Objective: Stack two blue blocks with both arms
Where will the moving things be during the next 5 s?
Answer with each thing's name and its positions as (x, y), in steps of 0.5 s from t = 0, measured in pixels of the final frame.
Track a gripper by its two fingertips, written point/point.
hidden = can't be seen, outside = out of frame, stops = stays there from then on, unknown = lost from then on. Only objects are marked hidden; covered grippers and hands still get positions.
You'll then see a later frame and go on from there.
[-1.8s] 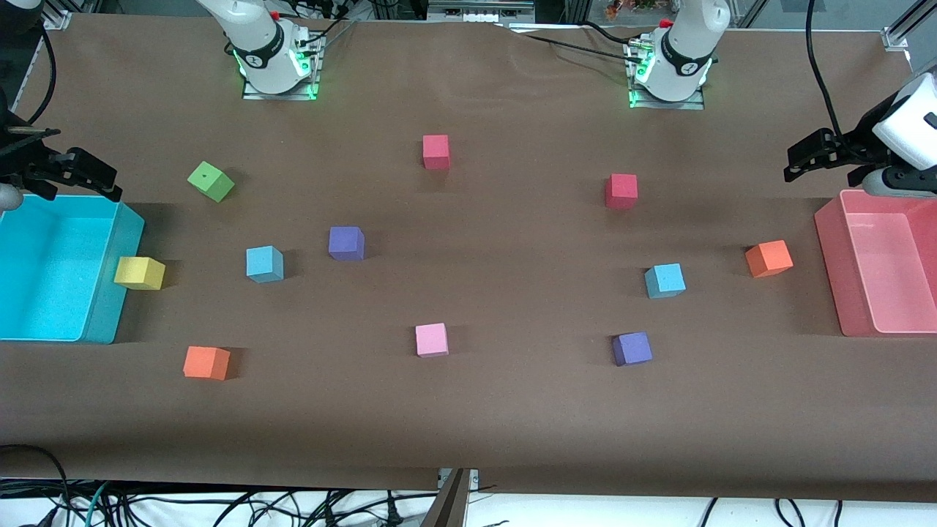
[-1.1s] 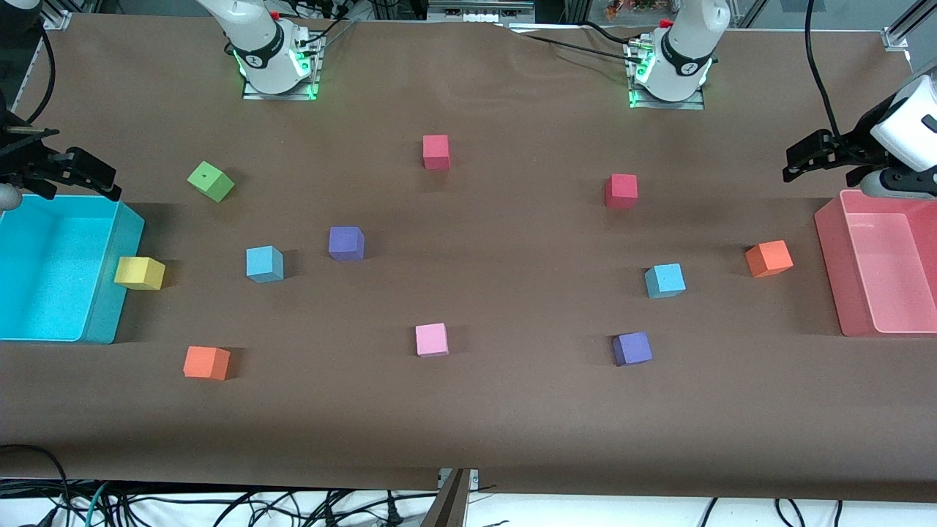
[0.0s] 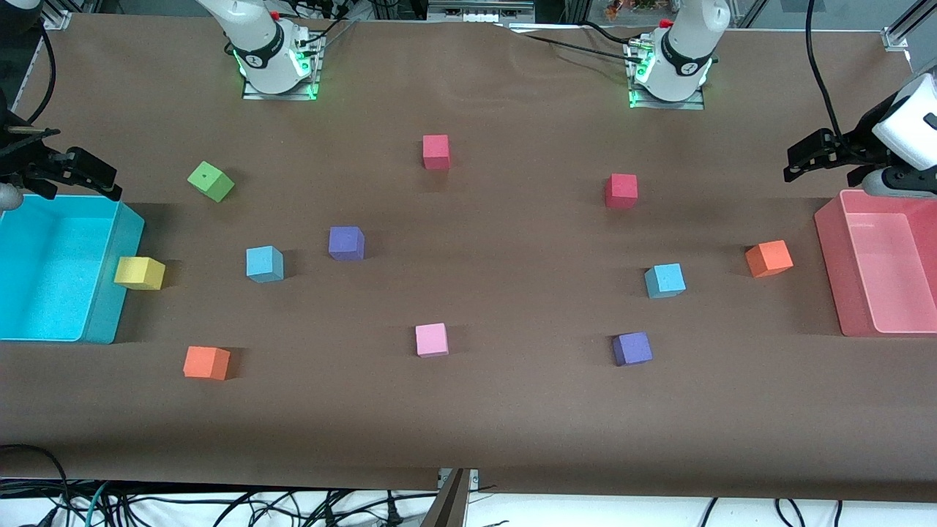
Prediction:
robot's right gripper: (57, 194)/(116, 196) (57, 194)/(117, 196) (57, 194)/(117, 196) (57, 194)/(117, 196) (57, 194)/(117, 196) (67, 195)/(127, 196) (136, 215)/(188, 212) (197, 262)/(242, 257) (223, 268)/(264, 264) (238, 271)/(276, 267) (246, 271)/(282, 267)

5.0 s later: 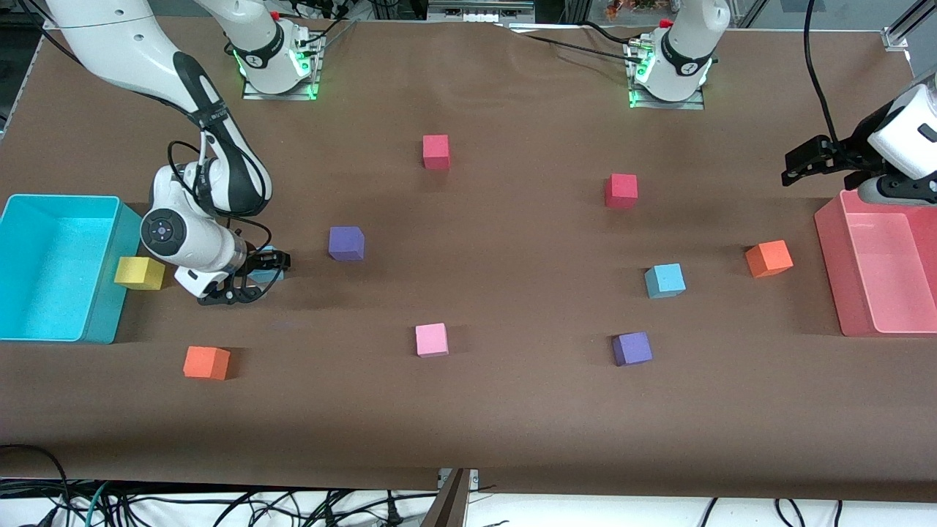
light blue block: (265, 263) (266, 262) (290, 254) (370, 240) hidden hidden hidden hidden hidden hidden (505, 227)
robot's left gripper: (785, 180)/(843, 183) (786, 181)/(844, 184) (786, 182)/(844, 185) (795, 191)/(853, 193) (801, 205)/(856, 205) (795, 212)/(849, 211) (794, 227)/(848, 226) (770, 248)/(819, 247) (731, 256)/(777, 257) (697, 262)/(741, 265) (658, 272)/(698, 273)
robot's right gripper: (246, 271)/(282, 267) (254, 270)/(277, 268) (266, 265)/(291, 262) (358, 239)/(383, 238) (443, 235)/(466, 236) (477, 227)/(499, 227) (489, 229)/(510, 228) (494, 231)/(515, 230) (487, 234)/(525, 233) (488, 238)/(527, 237) (461, 230)/(503, 218)

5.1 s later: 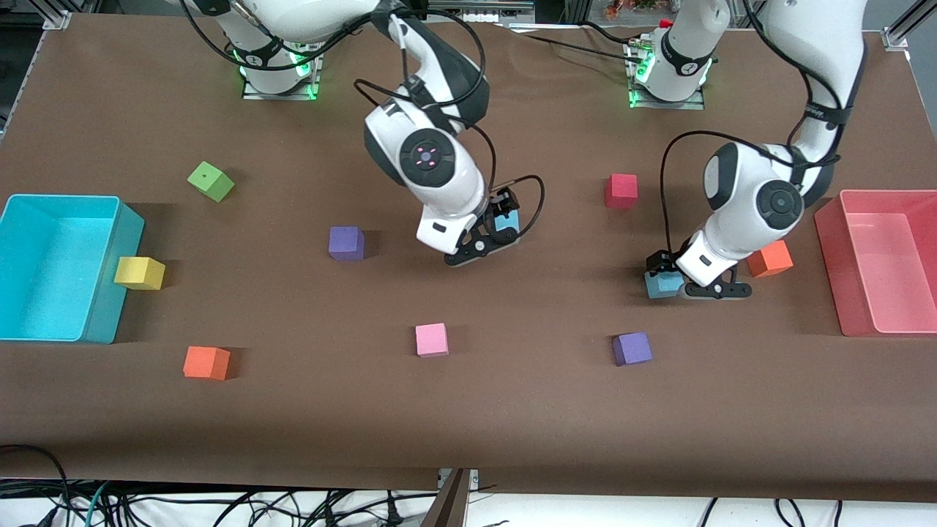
light blue block: (665, 280) (665, 280) (665, 280) (664, 279) (596, 244) (529, 223) hidden hidden hidden hidden hidden
robot's left gripper: (653, 272)/(691, 273) (646, 274)/(684, 275) (644, 277)/(680, 278) (653, 281)/(675, 282) (602, 244)/(625, 245) (509, 212)/(531, 209) (500, 222)/(521, 219) (494, 217)/(515, 215) stops
robot's right gripper: (461, 231)/(503, 215) (444, 262)/(473, 228) (430, 263)/(452, 227) (438, 257)/(451, 218) (437, 260)/(444, 221) (458, 232)/(458, 193) stops

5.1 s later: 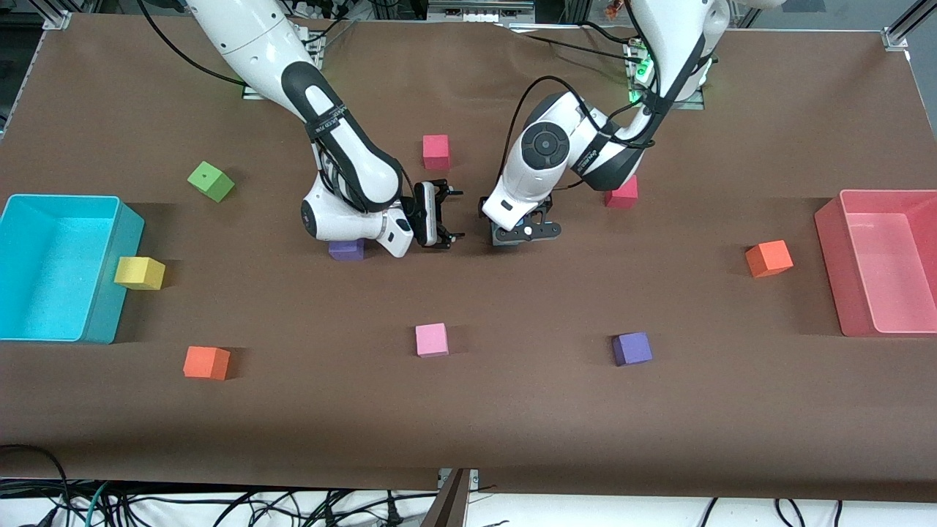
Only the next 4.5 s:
robot's left gripper: (491, 217)/(525, 214) (528, 238)/(570, 231) (663, 217)/(712, 216) (746, 192)/(803, 192) (760, 190)/(818, 189) (765, 192)/(824, 187) (769, 203)/(829, 199) stops
robot's right gripper: (461, 232)/(460, 195) (462, 233)/(460, 195) (442, 245)/(438, 206) (345, 251)/(343, 208) (261, 226)/(282, 184) (216, 227)/(251, 192) (185, 228)/(221, 195) (161, 204)/(209, 193) (117, 194)/(170, 208) (65, 191)/(121, 199)

